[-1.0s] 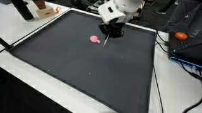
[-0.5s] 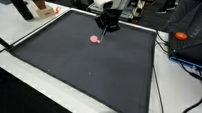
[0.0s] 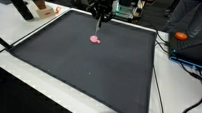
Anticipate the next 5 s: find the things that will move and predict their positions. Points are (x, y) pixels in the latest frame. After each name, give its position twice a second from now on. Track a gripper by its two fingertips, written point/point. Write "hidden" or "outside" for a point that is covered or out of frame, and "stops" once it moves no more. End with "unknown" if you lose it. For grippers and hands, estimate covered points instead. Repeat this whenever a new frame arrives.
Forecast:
white knife: (98, 25) (98, 13) (98, 11) (98, 11) (96, 15) (92, 27) (92, 32) (91, 33) (91, 34) (90, 36) (89, 38)
gripper: (98, 26)/(99, 26) (97, 14)/(98, 14) (97, 13)/(98, 13) (97, 13)/(98, 13) (95, 16)/(96, 17) (92, 29)/(93, 29) (92, 34)/(93, 34) (92, 34)/(92, 35) (92, 36)/(92, 36) (91, 37)/(91, 37) (90, 39)/(90, 39)

